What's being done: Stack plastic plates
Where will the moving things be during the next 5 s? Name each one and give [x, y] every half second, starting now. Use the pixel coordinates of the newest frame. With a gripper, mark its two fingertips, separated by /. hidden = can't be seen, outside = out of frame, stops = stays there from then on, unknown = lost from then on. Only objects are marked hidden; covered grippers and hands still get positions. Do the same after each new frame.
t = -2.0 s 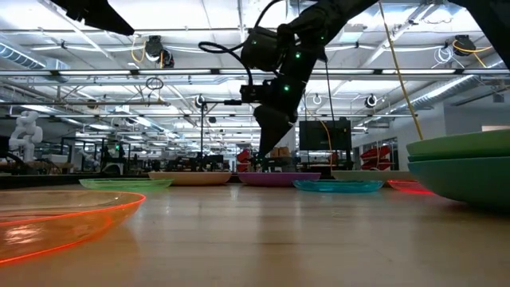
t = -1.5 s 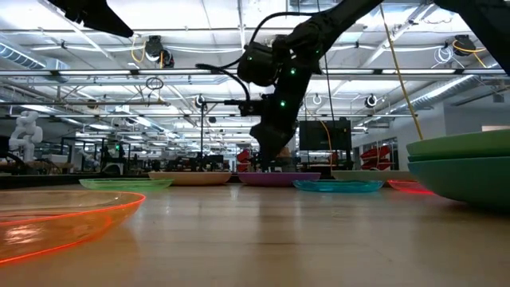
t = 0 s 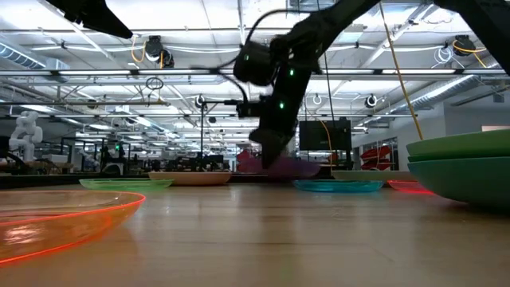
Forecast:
purple plate: [279, 167] [283, 123] [325, 75] [395, 70] [435, 82] [444, 99] [461, 96] [478, 94] [503, 89] [504, 132] hidden
robot's left gripper: [131, 37]/[133, 37] [131, 38]/[133, 37] [130, 39]/[133, 38] [135, 31]/[137, 30] [143, 14]/[146, 13] [153, 6]/[156, 6] stops
robot's right gripper: [264, 165]/[264, 164] [266, 109]/[267, 109] [317, 42]/[317, 43] [393, 28]/[393, 29] [409, 37]/[409, 38] [409, 75]/[409, 76] [409, 75]/[409, 75] [485, 52]/[485, 53] outside outside outside

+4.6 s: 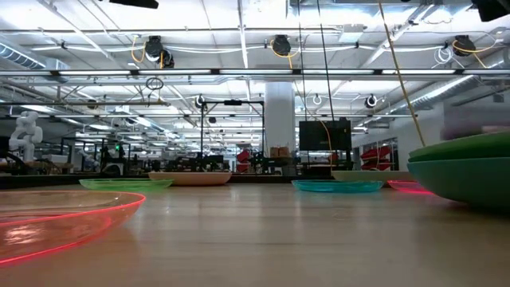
robot's right gripper: outside outside outside outside [480, 93]/[481, 96] [404, 79]/[406, 82] [343, 100]/[345, 101] [331, 124]/[333, 124] [331, 137]/[341, 136] [331, 170]/[342, 166] [328, 177]/[336, 174]

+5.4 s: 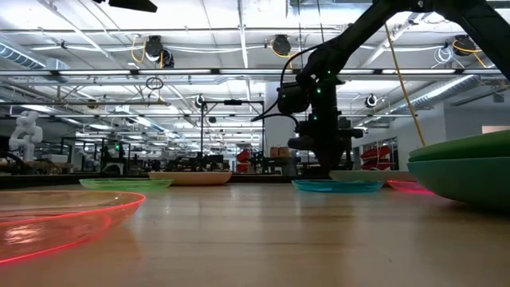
pale olive plate: [373, 177] [372, 170] [357, 160] [346, 135] [343, 86] [462, 67] [495, 74] [495, 98] [497, 127] [502, 147] [502, 147]
robot's left gripper: [154, 9]/[158, 11] [154, 9]/[158, 10] [154, 9]/[158, 10] [155, 8]/[158, 9] [154, 9]/[158, 9] [154, 9]/[158, 9] [156, 2]/[160, 1] outside outside outside outside
robot's right gripper: [327, 176]/[331, 175] [325, 188]/[332, 185] [327, 182]/[328, 181] [309, 123]/[309, 123] [340, 55]/[340, 55] outside outside outside outside [411, 26]/[410, 35] [353, 18]/[356, 18]

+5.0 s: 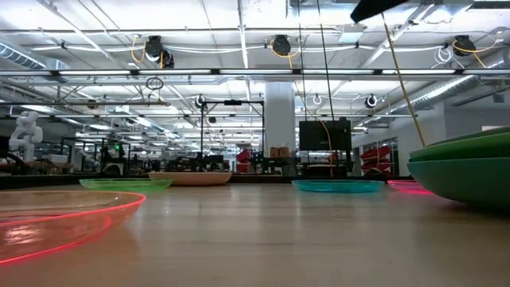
robot's left gripper: outside [192, 16]/[198, 13] [191, 23]/[196, 20] [194, 52]/[203, 50] [208, 92]/[218, 91] [207, 97]/[218, 95] [209, 105]/[219, 101] [205, 148]/[210, 150] [208, 174]/[212, 178] [205, 184]/[209, 190] [207, 187]/[208, 189]
robot's right gripper: [353, 18]/[356, 18] [263, 54]/[264, 54] [279, 97]/[279, 96] [318, 66]/[318, 66] [321, 47]/[320, 47] [339, 51]/[338, 51] [345, 59]/[345, 59] stops

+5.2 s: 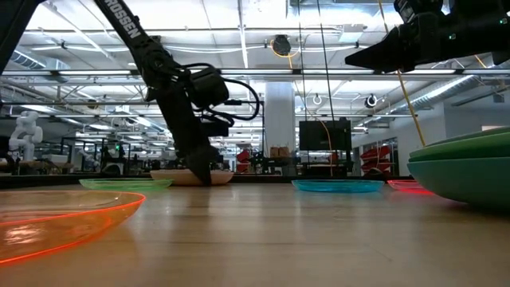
peach plate: [192, 177] [193, 177] [193, 178] [193, 178] [194, 177] [210, 154] [235, 116] [227, 108] [221, 103] [225, 96] [226, 95]
robot's left gripper: [207, 187]/[208, 188] [210, 158]/[211, 159] [215, 143]/[215, 144] [211, 169]/[214, 173] [208, 183]/[210, 187] [210, 167]/[210, 168] [220, 103]/[219, 103] [191, 85]/[190, 84] [173, 79]/[171, 79] [173, 74]/[172, 74] [179, 68]/[177, 68]
robot's right gripper: [345, 59]/[345, 59] [345, 59]/[345, 59] [345, 60]/[345, 60] [346, 64]/[346, 64] [346, 64]/[346, 64] [346, 63]/[346, 63] [338, 40]/[338, 40] [311, 15]/[311, 16] [305, 1]/[304, 1] [290, 29]/[286, 43] [262, 58]/[259, 70]

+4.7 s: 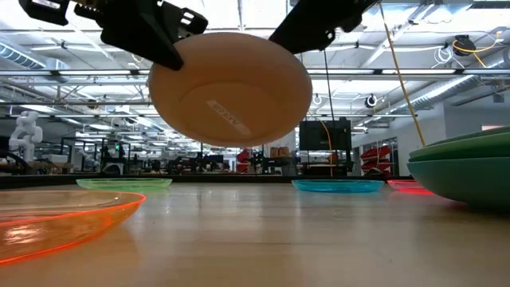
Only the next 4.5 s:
peach plate: [230, 90] [222, 99] [229, 94] [230, 94] [235, 90] [247, 95] [272, 110] [328, 75] [462, 73] [498, 116]
robot's left gripper: [182, 64]/[180, 64] [176, 75]/[175, 74] [187, 68]/[185, 68] [192, 64]/[191, 64] [198, 61]/[197, 60] [210, 59]/[203, 56] [206, 51]/[195, 46] [169, 86]/[157, 83] [175, 82]/[164, 77] [187, 72]/[178, 66]
robot's right gripper: [272, 39]/[269, 52] [265, 47]/[262, 60] [265, 52]/[261, 64] [260, 62]/[257, 71] [260, 63]/[257, 71] [261, 62]/[261, 63] [279, 86]/[279, 86] [340, 46]/[340, 47] [491, 15]/[489, 16] outside

